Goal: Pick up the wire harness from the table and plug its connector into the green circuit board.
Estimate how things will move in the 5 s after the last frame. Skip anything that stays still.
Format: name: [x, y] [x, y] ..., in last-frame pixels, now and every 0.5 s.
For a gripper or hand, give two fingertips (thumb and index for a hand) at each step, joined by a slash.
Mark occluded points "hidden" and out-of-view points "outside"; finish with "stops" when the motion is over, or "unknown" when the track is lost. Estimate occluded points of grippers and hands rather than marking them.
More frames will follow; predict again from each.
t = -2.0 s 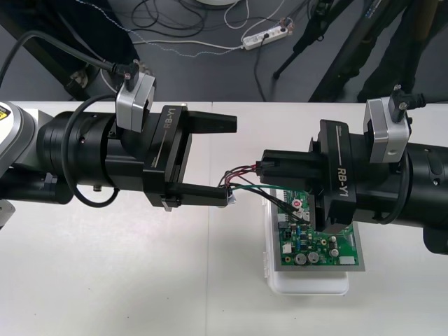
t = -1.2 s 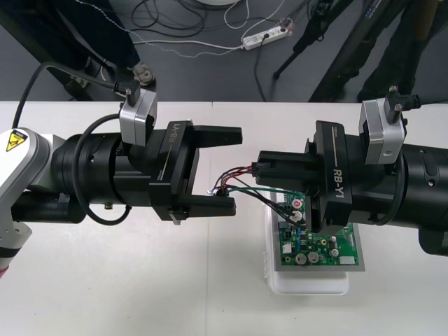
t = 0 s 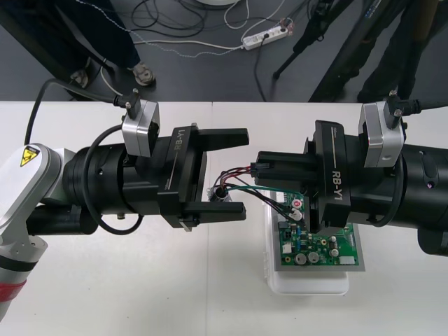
wire harness: [246, 190] [246, 190] [246, 190] [246, 190] [246, 192] [246, 192] [246, 192] [246, 192] [246, 192] [240, 195] [224, 198]
robot's left gripper: [240, 212]/[245, 146] [241, 213]/[244, 143] [242, 211]/[245, 140] [242, 205]/[244, 144] [243, 181]/[244, 164] [244, 180]/[244, 165] [244, 177]/[244, 175] [243, 177]/[244, 175] [243, 177]/[243, 175] [240, 179]/[241, 177] [219, 183]/[219, 181]
robot's right gripper: [256, 170]/[256, 162] [256, 170]/[256, 162] [256, 170]/[256, 162] [256, 170]/[256, 162] [256, 170]/[256, 162] [256, 170]/[256, 162] [256, 169]/[256, 160] [256, 176]/[257, 153] [256, 202]/[259, 129] [257, 201]/[261, 129] [286, 233]/[278, 167]

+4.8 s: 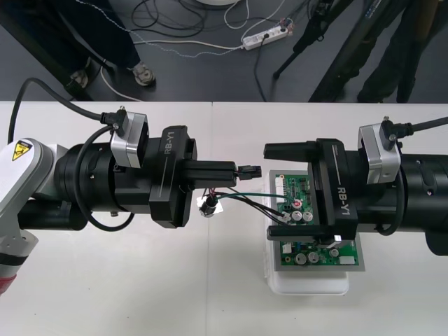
wire harness: [235, 197] [208, 201] [183, 211] [179, 222] [181, 237] [188, 244] [200, 242] [211, 241] [218, 241] [227, 236] [236, 233]
robot's left gripper: [231, 181]/[231, 179] [198, 185]/[198, 184] [173, 200]/[174, 199] [168, 213]/[169, 211] [173, 231]/[173, 230] [179, 239]/[179, 238] [194, 236]/[194, 235] [207, 235]/[207, 234] [216, 236]/[216, 235] [226, 230]/[226, 228] [238, 223]/[238, 222]
robot's right gripper: [268, 225]/[264, 154] [312, 233]/[303, 173] [336, 202]/[336, 150] [355, 196]/[357, 144] [374, 197]/[375, 149] [380, 220]/[378, 174] [382, 224]/[376, 177] [377, 231]/[371, 185] [365, 245]/[359, 201] [362, 248]/[356, 204] [362, 248]/[356, 204]

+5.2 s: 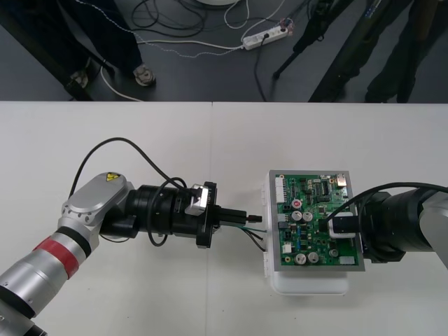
wire harness: [239, 232] [244, 233] [245, 233] [246, 232] [248, 232] [248, 232] [248, 232] [248, 231] stops
robot's left gripper: [242, 224]/[242, 223] [250, 230]/[251, 229] [252, 232]/[252, 230] [254, 230]/[254, 229] [257, 231]/[257, 230] [257, 230]/[257, 229] [258, 230]/[258, 229] [259, 229]/[259, 228] [260, 229]/[260, 227] [262, 230]/[262, 229] [264, 230]/[264, 229]

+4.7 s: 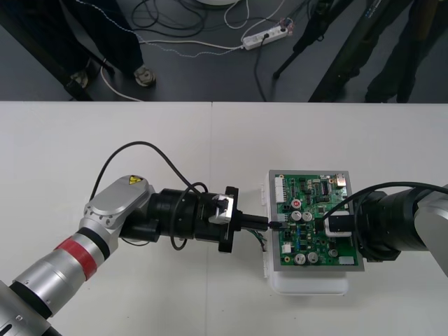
robot's left gripper: [263, 230]/[263, 229] [264, 230]/[264, 229] [264, 233]/[264, 226] [256, 243]/[259, 210] [227, 237]/[230, 203] [184, 223]/[189, 189] [157, 199]/[162, 164] [136, 189]/[142, 150] [115, 176]/[121, 134] [112, 179]/[118, 135] [112, 194]/[119, 150]
robot's right gripper: [355, 247]/[349, 203] [355, 247]/[349, 203] [355, 247]/[349, 203] [355, 247]/[349, 203] [365, 239]/[362, 195] [393, 221]/[393, 175] [395, 221]/[395, 176] [381, 228]/[379, 183] [363, 225]/[357, 178] [385, 206]/[375, 152] [400, 196]/[390, 140]

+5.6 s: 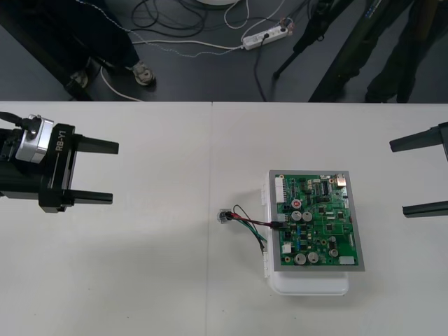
hand on the left: outside outside outside outside outside outside outside outside [142, 16]/[136, 13] [149, 24]/[143, 17] [148, 26]/[142, 18]

